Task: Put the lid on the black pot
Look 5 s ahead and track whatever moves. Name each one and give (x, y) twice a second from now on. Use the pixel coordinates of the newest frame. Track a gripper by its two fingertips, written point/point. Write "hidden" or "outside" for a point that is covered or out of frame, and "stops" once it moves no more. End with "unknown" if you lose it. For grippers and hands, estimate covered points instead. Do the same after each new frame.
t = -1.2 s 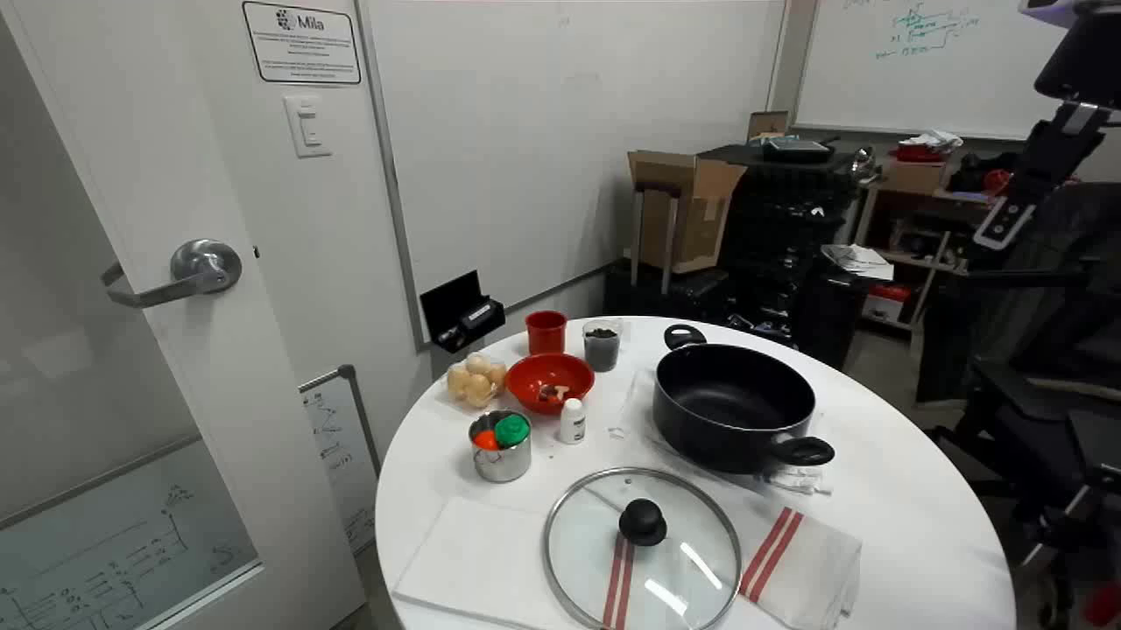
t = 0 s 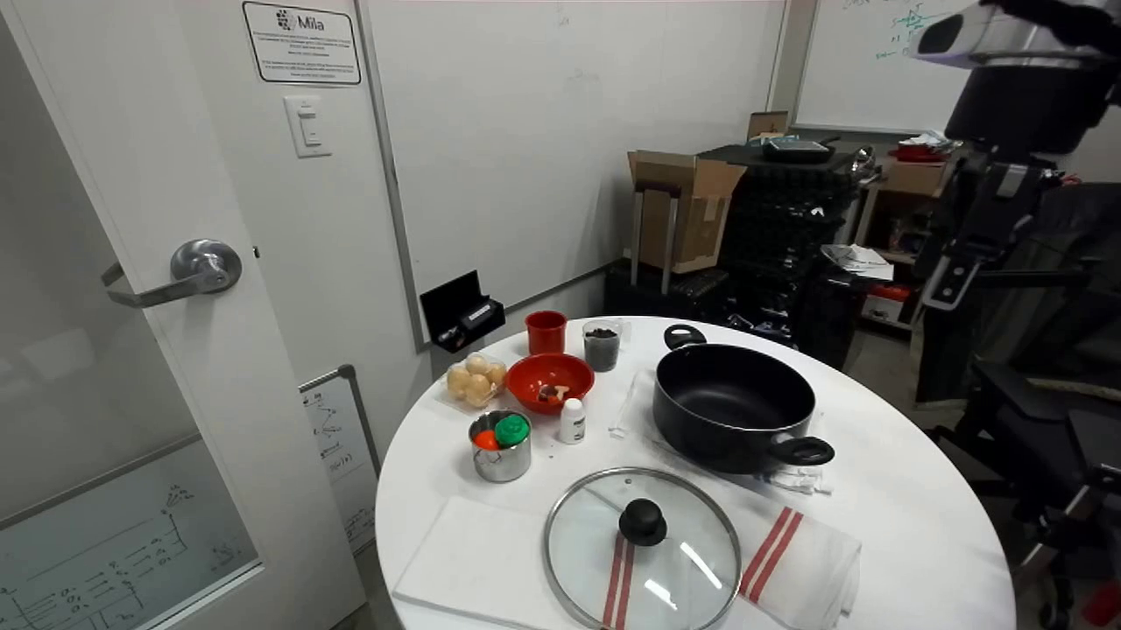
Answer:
glass lid with black knob: (643, 548) (643, 548) (643, 548) (643, 548) (643, 548) (643, 548) (643, 548) (642, 547) (642, 546) (647, 538) (655, 512)
gripper: (922, 274)/(932, 302) (802, 325)/(811, 369) (713, 384)/(719, 437) (669, 456)/(676, 517) (652, 484)/(657, 543) (640, 478)/(642, 531) (639, 488)/(642, 542) (642, 499)/(645, 540) (640, 502)/(642, 531) (643, 495)/(646, 523) (648, 471)/(654, 500)

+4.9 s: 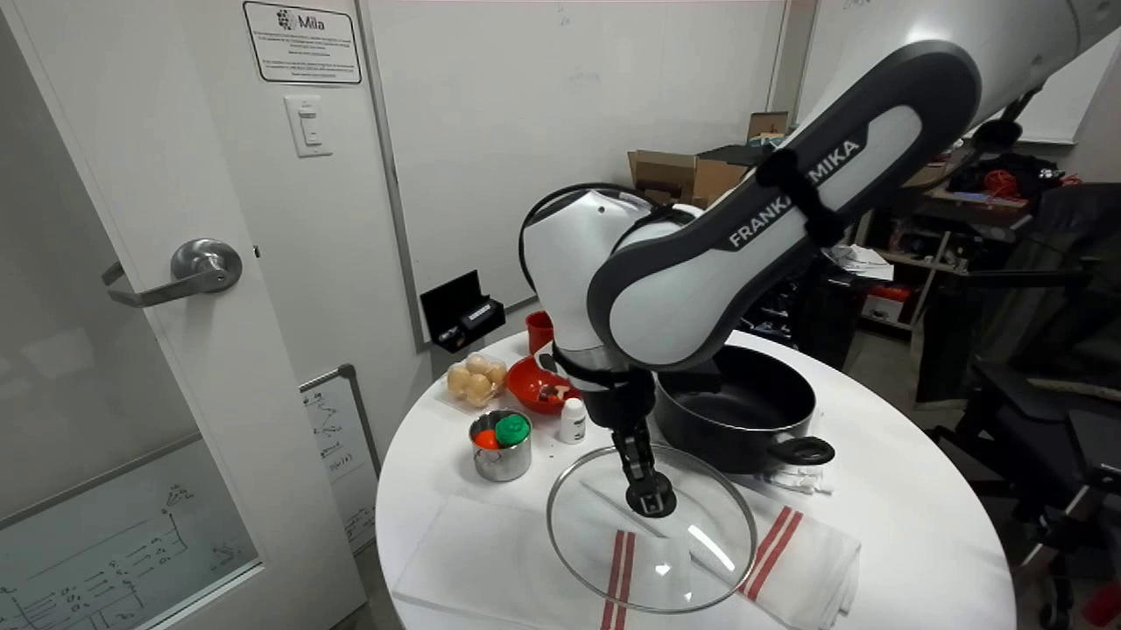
glass lid with black knob: (652, 525) (664, 475) (676, 425) (702, 395) (729, 379) (743, 375) (744, 379) (741, 381) stops
gripper: (647, 478)/(652, 507) (652, 440)/(659, 468) (671, 384)/(675, 407) (704, 360)/(702, 377) (731, 345)/(725, 358) (753, 344)/(743, 356) (754, 350)/(741, 361) (750, 353)/(736, 363) stops

